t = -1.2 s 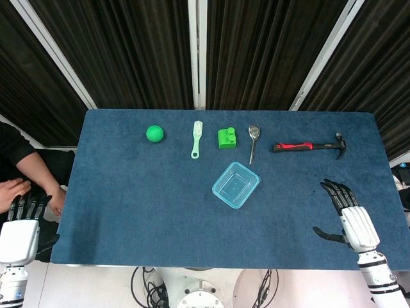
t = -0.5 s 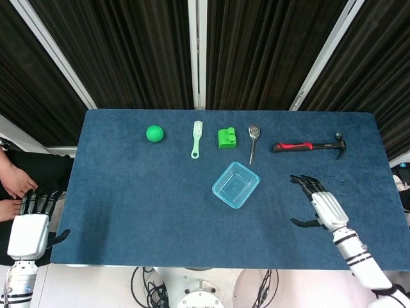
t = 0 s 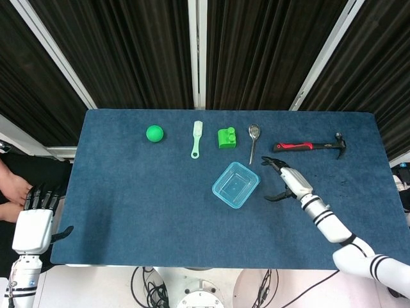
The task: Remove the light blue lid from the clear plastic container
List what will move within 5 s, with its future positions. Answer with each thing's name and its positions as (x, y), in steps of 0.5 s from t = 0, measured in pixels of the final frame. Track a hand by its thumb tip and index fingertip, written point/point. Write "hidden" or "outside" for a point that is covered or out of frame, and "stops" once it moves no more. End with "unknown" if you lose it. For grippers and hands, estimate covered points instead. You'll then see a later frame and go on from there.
light blue lid: (236, 185) (227, 196) (211, 210) (201, 217) (202, 217) (202, 217) (203, 215) (208, 205) (210, 195) stops
clear plastic container: (236, 185) (227, 197) (211, 211) (201, 217) (202, 218) (202, 218) (203, 216) (208, 205) (209, 196) stops
left robot hand: (73, 227)/(63, 187) (74, 226)/(65, 186) (78, 224)/(74, 184) (105, 221)/(110, 182) (153, 224)/(176, 187) (176, 231)/(204, 194) (188, 231)/(213, 195) (194, 219)/(210, 184) (198, 211)/(210, 175) stops
right robot hand: (265, 197)/(261, 164) (250, 217)/(243, 180) (245, 246)/(232, 209) (250, 249)/(235, 211) (276, 224)/(270, 183) (285, 216)/(282, 174) (282, 218)/(279, 177) (258, 222)/(251, 183) (229, 218)/(218, 184) (225, 216)/(213, 184) (224, 216)/(213, 184)
human hand on the left: (19, 204)/(27, 207) (12, 212)/(19, 217) (17, 207)/(26, 210) (28, 195)/(39, 197) (33, 188)/(44, 190) (32, 190)/(43, 192) (28, 200)/(39, 204) (14, 224)/(26, 227) (4, 240)/(13, 243) (1, 245)/(9, 248) (1, 245)/(8, 248)
human hand on the right: (33, 187)/(31, 198) (24, 204)/(20, 215) (22, 199)/(20, 211) (23, 191)/(21, 204) (25, 184)/(24, 197) (23, 185)/(22, 198) (17, 195)/(15, 208) (10, 214)/(5, 225) outside outside outside

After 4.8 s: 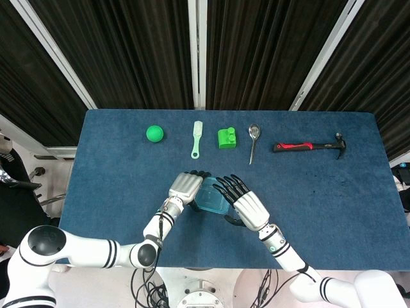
light blue lid: (211, 195) (211, 195) (211, 194) (211, 193) (213, 195) (214, 195) (215, 192) (222, 182) (246, 168) (261, 174) (262, 186)
clear plastic container: (210, 196) (210, 196) (210, 195) (210, 195) (212, 197) (213, 198) (214, 200) (217, 204) stops
left robot hand: (199, 210)/(211, 175) (199, 210)/(211, 174) (199, 210)/(211, 174) (199, 210)/(210, 174) (201, 213)/(212, 177) (203, 214)/(214, 175) (198, 209)/(209, 168) (178, 197)/(184, 155) (147, 186)/(146, 143) (125, 187)/(118, 144) (101, 190)/(92, 148)
right robot hand: (224, 216)/(213, 185) (224, 215)/(213, 183) (224, 213)/(214, 181) (223, 212)/(215, 180) (226, 211)/(217, 189) (228, 210)/(220, 194) (231, 206)/(225, 193) (236, 197)/(231, 184) (259, 182)/(255, 170) (274, 187)/(266, 160) (289, 208)/(285, 170)
human hand on the left: (1, 245)/(8, 248) (1, 245)/(9, 248) (2, 243)/(12, 247) (6, 238)/(19, 242) (16, 224)/(29, 228) (21, 215)/(34, 218) (20, 215)/(33, 218) (12, 222)/(25, 227) (4, 232)/(17, 237) (3, 234)/(15, 239) (9, 222)/(23, 228)

